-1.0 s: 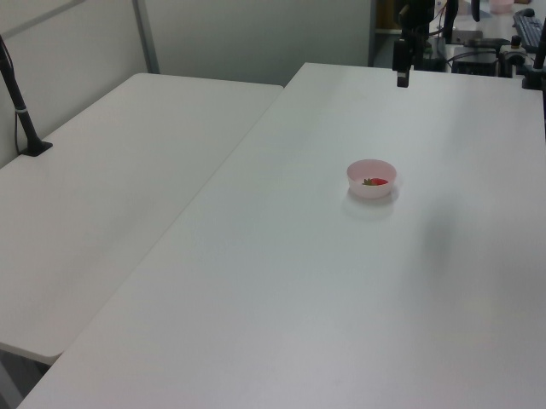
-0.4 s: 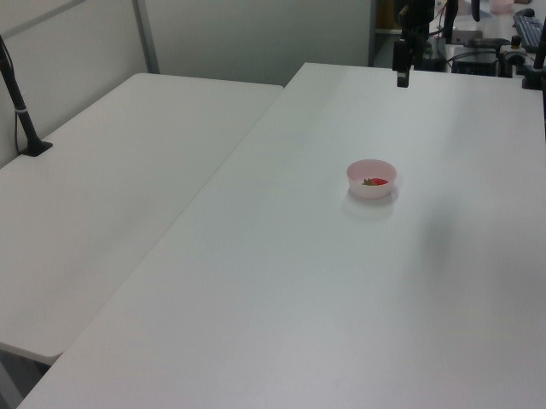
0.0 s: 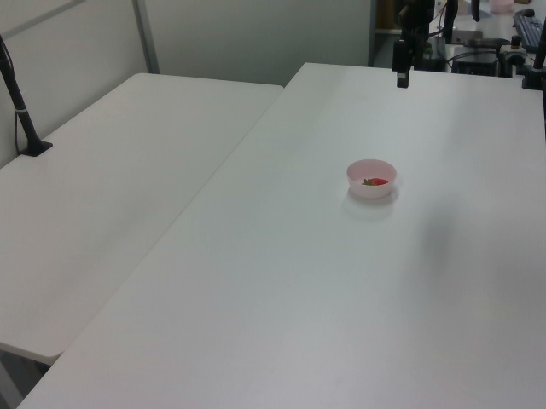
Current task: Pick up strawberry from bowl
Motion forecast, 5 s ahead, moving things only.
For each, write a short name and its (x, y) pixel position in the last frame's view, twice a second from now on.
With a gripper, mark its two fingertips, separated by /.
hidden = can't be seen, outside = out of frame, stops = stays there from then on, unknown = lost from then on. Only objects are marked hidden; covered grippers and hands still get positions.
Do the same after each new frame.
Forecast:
gripper: (416, 66)/(403, 86) (413, 71)/(402, 91) (411, 73)/(400, 92) (406, 76)/(395, 95) (405, 76)/(393, 95) (401, 79)/(390, 98) (395, 87)/(383, 105) (383, 107)/(371, 124) (369, 144)/(363, 157) (370, 152)/(376, 166) (376, 165)/(387, 179)

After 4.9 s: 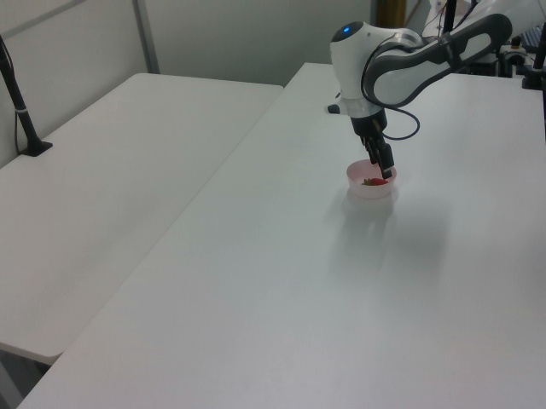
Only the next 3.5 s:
red strawberry: (375, 185) (374, 185) (374, 184) (372, 171) (375, 137) (380, 132) (377, 138) (374, 141)
gripper: (376, 163)/(387, 177) (372, 171)/(383, 184) (372, 179)/(380, 189) (369, 171)/(374, 180) (375, 134)/(378, 143) (382, 128)/(380, 136) (386, 128)/(379, 140) (386, 95)/(376, 113)

